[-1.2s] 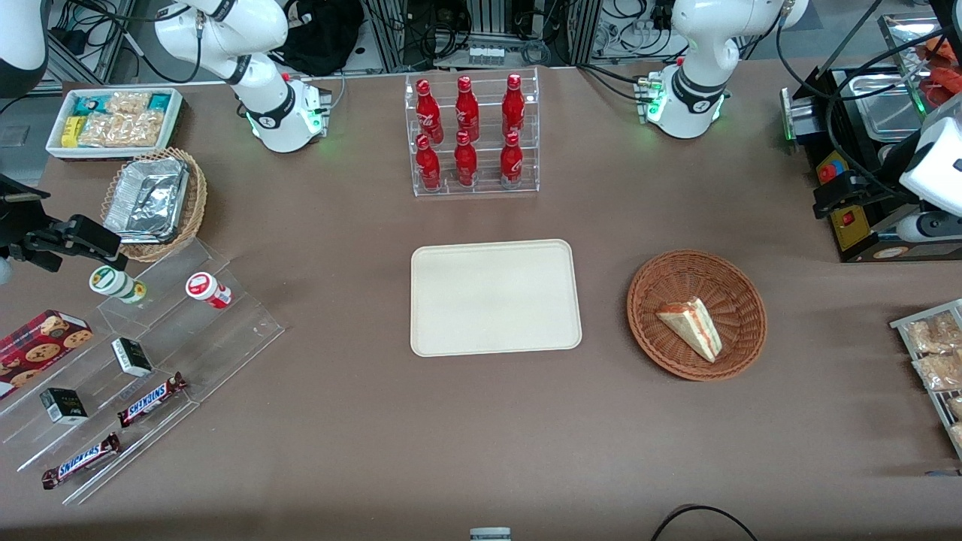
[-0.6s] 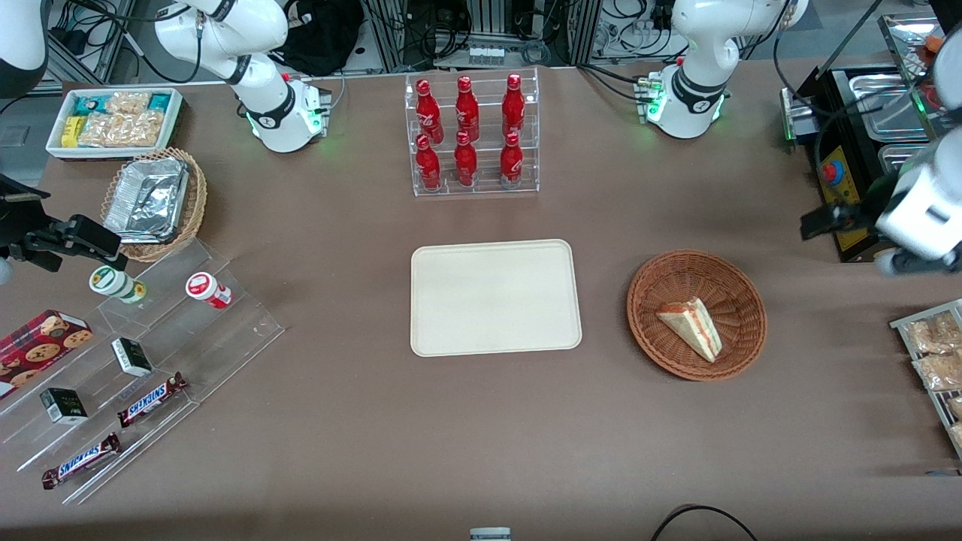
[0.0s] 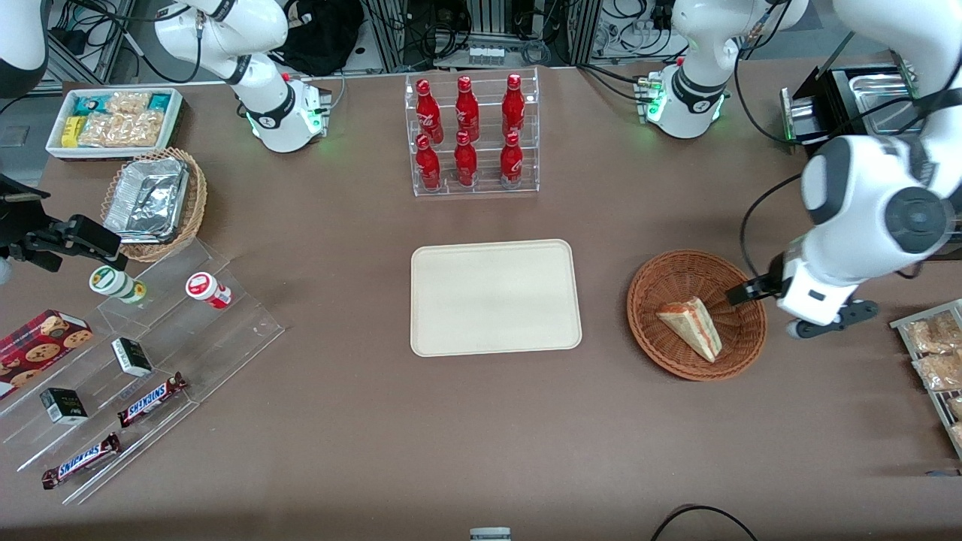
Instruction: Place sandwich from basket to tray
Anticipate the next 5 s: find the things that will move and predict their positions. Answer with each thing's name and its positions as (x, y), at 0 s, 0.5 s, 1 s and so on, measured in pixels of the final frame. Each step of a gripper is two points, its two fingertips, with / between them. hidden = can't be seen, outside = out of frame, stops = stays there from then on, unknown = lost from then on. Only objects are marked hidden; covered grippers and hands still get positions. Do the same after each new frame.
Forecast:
triangular sandwich: (691, 328) (691, 328) (691, 328) (705, 323) (701, 317) (629, 309) (556, 302) (515, 296) (510, 293) stops
gripper: (735, 299)/(780, 284) (691, 311)/(724, 287) (677, 319)/(706, 296) (683, 321)/(695, 311) (708, 296)/(715, 291) (583, 269)/(589, 267) (510, 263)/(516, 262) (501, 268)/(507, 267) (497, 269)/(503, 268) (493, 271)/(509, 269) (495, 267)/(538, 260)

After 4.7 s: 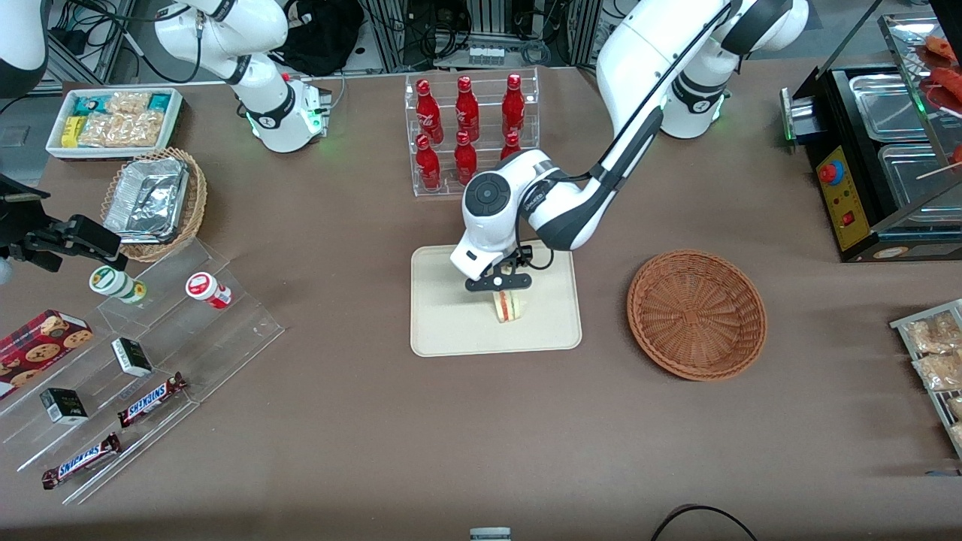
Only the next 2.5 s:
gripper: (488, 272)/(512, 269) (522, 266)/(567, 255) (649, 284)/(696, 260) (739, 243)/(794, 227) (771, 199)/(832, 189) (800, 182)/(863, 172)

